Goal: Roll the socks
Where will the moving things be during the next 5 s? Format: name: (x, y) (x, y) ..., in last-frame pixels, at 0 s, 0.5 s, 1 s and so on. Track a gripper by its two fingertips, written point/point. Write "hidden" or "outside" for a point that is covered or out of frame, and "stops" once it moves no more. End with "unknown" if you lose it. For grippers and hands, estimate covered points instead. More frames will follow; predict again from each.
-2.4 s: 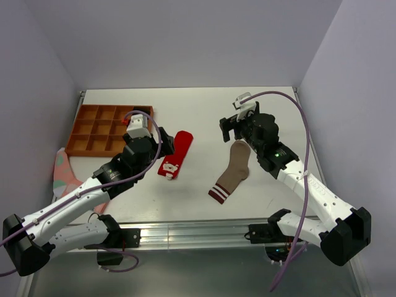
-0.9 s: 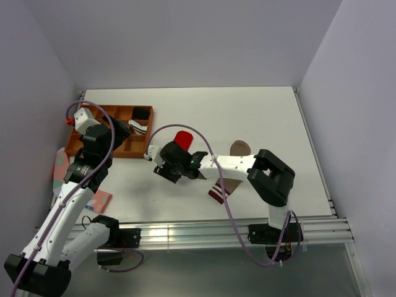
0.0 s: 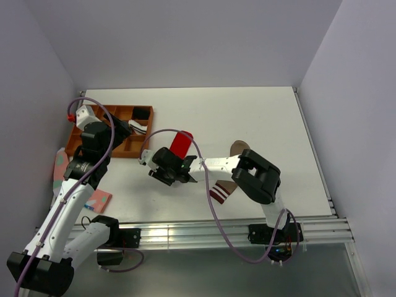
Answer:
red sock: (176, 155) (176, 155) (177, 156) (180, 158) (184, 160) (187, 161) stops
robot's left gripper: (111, 134)/(125, 123) (114, 137)/(128, 126) (120, 144)/(132, 134) (132, 155)/(140, 150) (156, 159)/(166, 159) (166, 168)/(176, 169) (173, 174)/(181, 176) (178, 178)/(184, 180) (180, 179)/(184, 181) (182, 179)/(185, 180) (185, 179)/(185, 179)
robot's right gripper: (163, 179)/(166, 173) (163, 178)/(166, 172) (165, 176)/(165, 176) (177, 178)/(177, 178) (181, 187)/(181, 187) (185, 183)/(185, 183) (186, 184)/(186, 184) stops

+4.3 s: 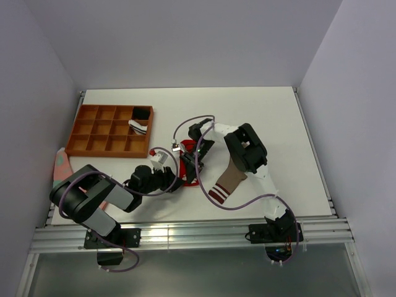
red sock: (190, 163) (189, 163) (190, 162) (187, 161) (187, 161) (189, 163) (189, 166) (187, 168) (186, 168) (183, 169) (183, 170)
robot's left gripper: (181, 179)/(185, 181) (185, 178)/(185, 178) (187, 178)/(187, 178) (188, 176)/(188, 176) (189, 176)/(189, 176) (189, 179)/(189, 179) (189, 183)/(189, 183) (186, 184)/(186, 184) (185, 185)/(185, 185) (184, 185)/(184, 185) (181, 187)/(181, 187)
robot's right gripper: (188, 184)/(188, 184) (188, 183)/(188, 183) (188, 183)/(190, 182) (190, 176)/(194, 173) (202, 167)/(207, 163) (212, 174)/(215, 167) (208, 184)/(208, 174) (197, 189)/(196, 179) (194, 193)/(192, 185) (190, 187)/(190, 187) (189, 189)/(189, 189)

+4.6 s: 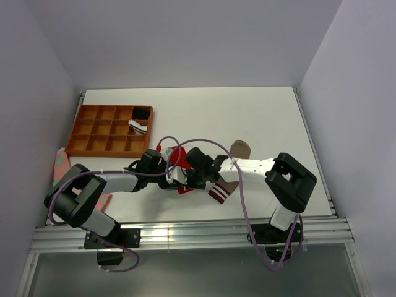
red sock: (183, 170) (183, 170) (183, 170) (184, 170) (185, 173) (185, 173) (186, 173) (191, 173) (192, 174) (192, 176) (190, 180)
robot's left gripper: (183, 186)/(183, 186) (180, 187)/(180, 187) (174, 185)/(177, 184) (175, 185)/(180, 186) (177, 188)/(183, 190) (181, 185)/(187, 188) (184, 189)/(189, 191) (190, 190)/(190, 190) (192, 190)/(192, 190) (192, 194)/(192, 194) (189, 199)/(189, 199)
robot's right gripper: (190, 187)/(190, 187) (189, 189)/(189, 189) (190, 188)/(190, 188) (190, 189)/(190, 189) (193, 191)/(193, 191) (193, 191)/(193, 191) (193, 191)/(193, 191) (196, 193)/(196, 193) (200, 184)/(203, 180) (213, 175)/(215, 170) (208, 197)/(207, 190)

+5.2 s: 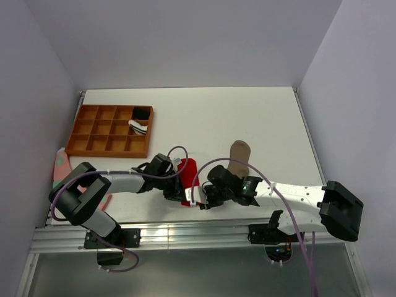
robot's left gripper: (189, 200)/(189, 200) (189, 201)/(189, 201) (188, 202)/(188, 202) (187, 202)/(187, 202) (187, 203)/(187, 203) (186, 202)/(188, 200) (180, 194)/(183, 192) (174, 188)/(177, 186) (179, 183)/(185, 184) (183, 187)/(189, 189) (186, 189)/(192, 191)
robot's right gripper: (203, 202)/(201, 196) (198, 210)/(196, 204) (197, 207)/(195, 201) (196, 207)/(194, 201) (194, 208)/(192, 202) (193, 201)/(193, 199) (190, 199)/(190, 198) (192, 194)/(192, 193) (193, 192)/(193, 192) stops

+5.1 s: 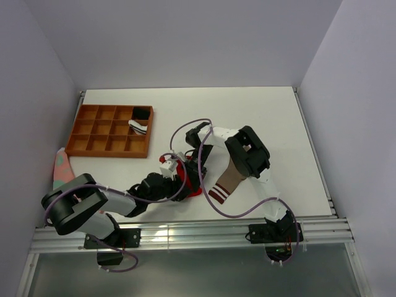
red sock: (189, 178) (190, 178) (191, 180) (192, 185) (192, 187) (191, 187) (191, 187) (191, 187) (192, 185) stops
robot's left gripper: (187, 189)/(192, 190) (193, 190)/(193, 190) (194, 192)/(194, 192) (194, 200)/(194, 200) (192, 202)/(192, 202) (192, 203)/(192, 203) (192, 203)/(192, 203) (187, 199)/(190, 197) (176, 194)/(179, 192) (180, 185)/(184, 185) (184, 187)/(190, 189)
robot's right gripper: (195, 191)/(195, 191) (196, 192)/(198, 190) (203, 172)/(206, 167) (210, 197)/(210, 186) (203, 208)/(200, 198) (201, 211)/(198, 202) (198, 207)/(196, 202) (198, 202)/(197, 200) (197, 198)/(197, 197) (200, 195)/(200, 194) (200, 195)/(200, 194)

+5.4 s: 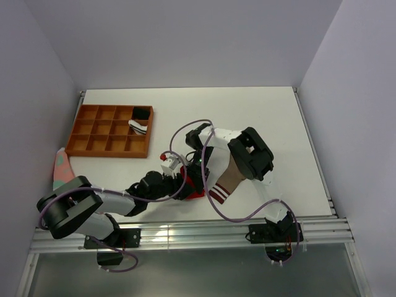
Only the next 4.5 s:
robot's left gripper: (189, 186)/(195, 189) (191, 189)/(195, 190) (195, 190)/(195, 190) (194, 191)/(194, 191) (193, 195)/(193, 195) (192, 197)/(192, 197) (194, 199)/(194, 199) (194, 199)/(194, 199) (187, 195)/(190, 193) (176, 191)/(179, 189)
robot's right gripper: (199, 193)/(199, 193) (198, 193)/(199, 193) (198, 195)/(200, 192) (204, 180)/(207, 174) (213, 180)/(215, 170) (204, 203)/(202, 192) (200, 208)/(197, 197) (198, 204)/(197, 199) (197, 204)/(196, 201) (196, 199)/(196, 196)

